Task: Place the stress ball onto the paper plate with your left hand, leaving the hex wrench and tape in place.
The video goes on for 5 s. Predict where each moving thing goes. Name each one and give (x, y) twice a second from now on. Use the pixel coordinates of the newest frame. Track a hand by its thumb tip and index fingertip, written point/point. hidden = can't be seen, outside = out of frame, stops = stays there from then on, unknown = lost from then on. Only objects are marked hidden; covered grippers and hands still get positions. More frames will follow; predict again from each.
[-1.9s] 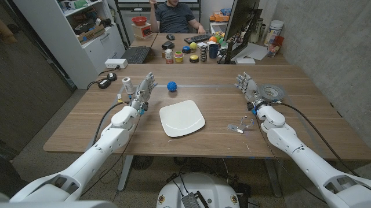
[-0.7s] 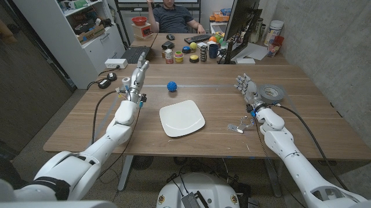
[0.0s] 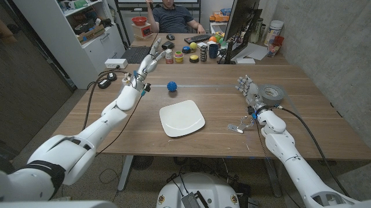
left robot hand: (165, 53)/(161, 38) (174, 54)/(172, 37) (175, 61)/(177, 42) (179, 67)/(181, 49) (178, 74)/(182, 56) (178, 79)/(183, 63) (176, 84)/(184, 70) (174, 88)/(183, 75) (172, 91)/(182, 80) (169, 91)/(181, 85) (169, 91)/(180, 86)

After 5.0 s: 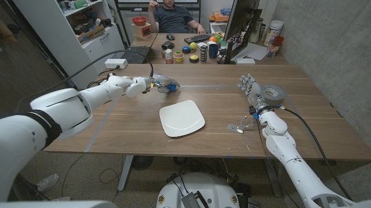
blue spiky stress ball: (172, 87) (171, 86) (172, 83) (174, 79) (176, 76) (178, 76) (179, 77) (181, 80) (182, 86) (181, 91) (179, 95)
left robot hand: (169, 91)/(180, 86) (170, 89)/(176, 86) (171, 86)/(177, 83) (173, 82)/(179, 79) (175, 80)/(181, 76) (176, 79)/(184, 75) (176, 80)/(185, 76) (177, 83)/(187, 79) (177, 89)/(189, 86) (176, 93)/(188, 91) (174, 97)/(186, 95)

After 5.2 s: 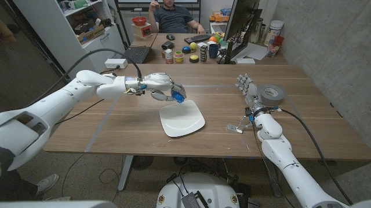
blue spiky stress ball: (178, 96) (176, 100) (175, 105) (173, 109) (173, 111) (174, 111) (176, 111) stops
left robot hand: (173, 99)/(185, 97) (172, 103)/(183, 102) (170, 107)/(181, 107) (169, 112)/(180, 110) (168, 113)/(179, 112) (169, 114)/(182, 112) (170, 114)/(184, 112) (170, 116)/(185, 112) (171, 117)/(187, 112) (171, 118)/(188, 110) (173, 117)/(189, 107)

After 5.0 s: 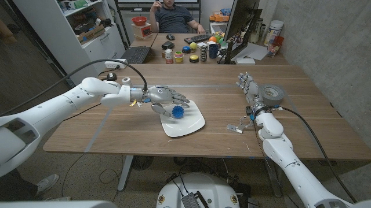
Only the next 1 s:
left robot hand: (173, 117)/(189, 107) (175, 114)/(190, 102) (177, 110)/(191, 97)

